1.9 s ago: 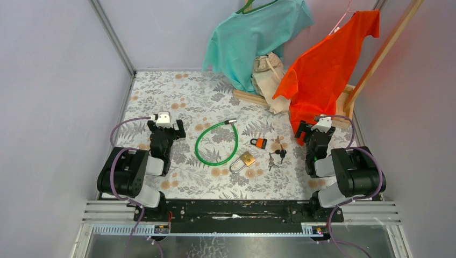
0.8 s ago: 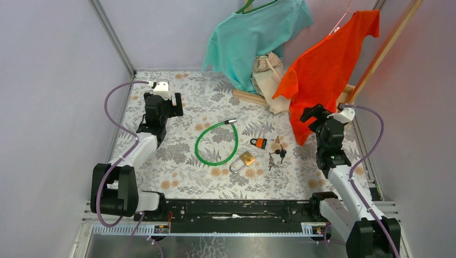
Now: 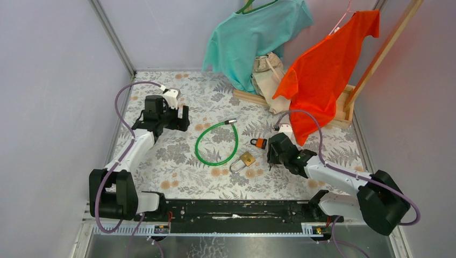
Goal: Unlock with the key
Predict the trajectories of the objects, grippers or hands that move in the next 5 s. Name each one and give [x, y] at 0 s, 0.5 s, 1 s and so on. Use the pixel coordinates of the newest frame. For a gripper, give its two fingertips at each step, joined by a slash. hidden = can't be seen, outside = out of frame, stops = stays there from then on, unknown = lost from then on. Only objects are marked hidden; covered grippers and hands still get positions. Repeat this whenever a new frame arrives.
silver keys on a ring: [271, 162] [271, 162] hidden hidden hidden [219, 151] [216, 153] [216, 154] [215, 155] [216, 155] [217, 149]
robot's left gripper: [172, 118]/[189, 122] [175, 119]/[192, 124] [179, 122]/[194, 128] [190, 124]/[202, 131] [204, 133]/[208, 142] [212, 139]/[211, 148] [212, 145]/[210, 151] [212, 149]/[212, 150] [212, 151]/[212, 151] [213, 150]/[213, 150] [214, 143]/[214, 143]
robot's right gripper: [268, 155]/[275, 155] [268, 157]/[272, 157] [267, 158]/[267, 158] [250, 152]/[250, 152] [228, 147]/[228, 147] [221, 151]/[221, 151] [216, 153]/[216, 153] [215, 154]/[215, 154] [213, 150]/[213, 150] [213, 153]/[215, 146] [215, 142]/[216, 139]

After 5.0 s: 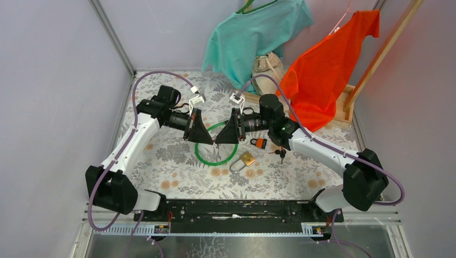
brass padlock: [243, 162] [243, 162] [243, 162] [243, 162] [243, 162] [243, 162] [243, 162] [243, 162] [242, 160] [232, 161] hidden
silver keys on a ring: [217, 148] [217, 147] [217, 147] [221, 150] [228, 153] [242, 147] [259, 138] [271, 136] [275, 131] [274, 131] [267, 130]
robot's left gripper: [214, 142]/[214, 142] [213, 141]/[213, 141] [213, 141]/[213, 141] [209, 133]/[212, 145] [203, 137]/[207, 151] [218, 153]/[222, 166] [236, 151]/[246, 164] [240, 153]/[249, 166] [244, 156]/[249, 164] [235, 156]/[238, 166] [219, 142]/[222, 154]
robot's right gripper: [215, 141]/[216, 138] [215, 139]/[215, 137] [214, 139]/[214, 138] [219, 148]/[219, 148] [233, 151]/[233, 151] [240, 141]/[240, 141] [265, 134]/[265, 134] [274, 132]/[274, 132] [278, 128]/[278, 128] [277, 128]/[277, 128] [269, 127]/[269, 127]

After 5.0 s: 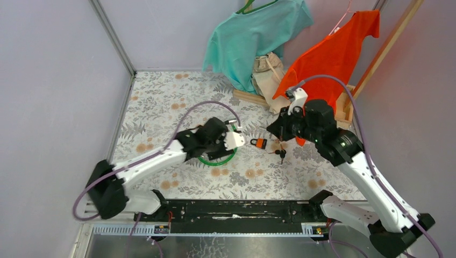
brass padlock: hidden [205, 136] [213, 135] stops
silver keys on a ring: [266, 130] [244, 132] [236, 140] [236, 140] [235, 140] [234, 137] stops
robot's left gripper: [217, 140]/[220, 152] [209, 133]/[210, 146] [217, 131]/[218, 142] [221, 128]/[222, 141] stops
robot's right gripper: [268, 127]/[268, 127] [244, 131]/[244, 131] [241, 136]/[241, 136] [239, 137]/[239, 137] [238, 137]/[238, 137] [236, 134]/[236, 134] [235, 134]/[235, 134] [234, 134]/[234, 134] stops

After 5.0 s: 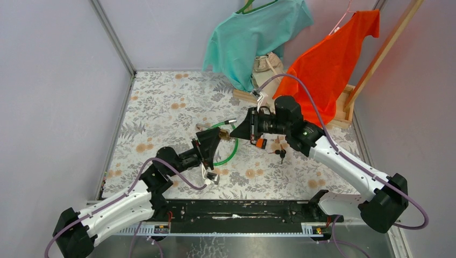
brass padlock: [214, 132] [215, 129] [218, 133] [218, 133] [218, 133] [218, 132] [218, 132] [223, 136] [228, 139] [229, 143] [226, 138]
robot's left gripper: [222, 131]/[223, 138] [220, 126]/[222, 135] [221, 129]/[222, 140] [221, 130]/[222, 141] [221, 130]/[222, 141] [221, 129]/[222, 140] [221, 128]/[222, 140] [221, 127]/[222, 139] [216, 123]/[219, 141] [217, 135]/[218, 145] [216, 133]/[216, 133]
robot's right gripper: [231, 134]/[231, 134] [231, 137]/[240, 129] [218, 137]/[225, 126] [217, 134]/[221, 128] [217, 135]/[222, 128] [218, 139]/[228, 127] [220, 138]/[229, 126] [220, 132]/[221, 132] [234, 138]/[235, 136] [234, 145]/[235, 143] [230, 144]/[231, 143]

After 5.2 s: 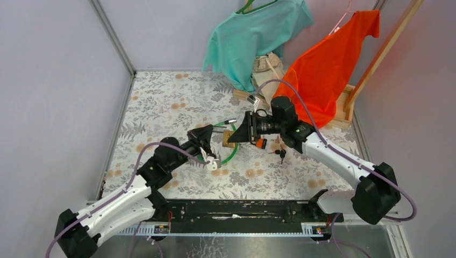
brass padlock: [225, 136] [236, 141] [243, 154] [243, 165] [244, 170] [240, 169] stops
silver keys on a ring: hidden hidden [252, 167] [253, 172] [255, 176] stops
green cable lock: [217, 143] [217, 143] [217, 143] [219, 144] [219, 144] [214, 141] [210, 139] stops
robot's left gripper: [215, 128]/[215, 128] [214, 125]/[217, 146] [200, 130]/[208, 149] [194, 132]/[204, 147] [193, 134]/[203, 146] [188, 121]/[199, 131] [180, 116]/[192, 126] [180, 99]/[195, 109] [176, 97]/[193, 107] [180, 103]/[196, 112] [184, 104]/[199, 114]
robot's right gripper: [229, 140]/[230, 140] [243, 145]/[245, 145] [245, 160]/[247, 159] [245, 168]/[247, 168] [245, 171]/[247, 170] [245, 175]/[247, 175] [240, 173]/[246, 172] [245, 145]/[260, 144] [270, 136]/[283, 137] [274, 139]/[281, 139] [277, 138]/[277, 138]

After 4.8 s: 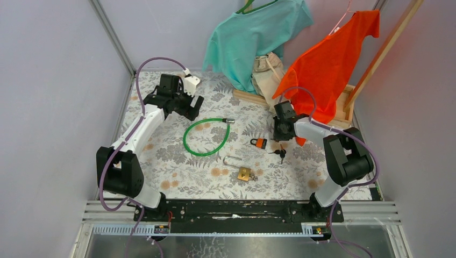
small metal keys: [278, 140] [277, 140] [275, 137] [276, 140] [275, 139] [268, 137] [250, 134] [232, 131] [224, 128] [219, 124] [215, 120]
robot's left gripper: [183, 104]/[198, 113] [189, 107]/[203, 117] [210, 119]/[221, 130] [210, 121]/[222, 132] [209, 121]/[221, 132] [209, 119]/[220, 131] [219, 117]/[229, 125] [224, 133]/[228, 141] [224, 130]/[226, 141] [215, 119]/[218, 135] [222, 120]/[225, 131]
robot's right gripper: [276, 139]/[279, 139] [277, 138]/[277, 138] [273, 129]/[275, 130] [272, 140]/[282, 141] [274, 137]/[276, 137] [271, 137]/[273, 137] [245, 132]/[247, 132] [232, 126]/[234, 126] [225, 124]/[226, 124] [219, 117]/[220, 118] [216, 114]/[216, 114]

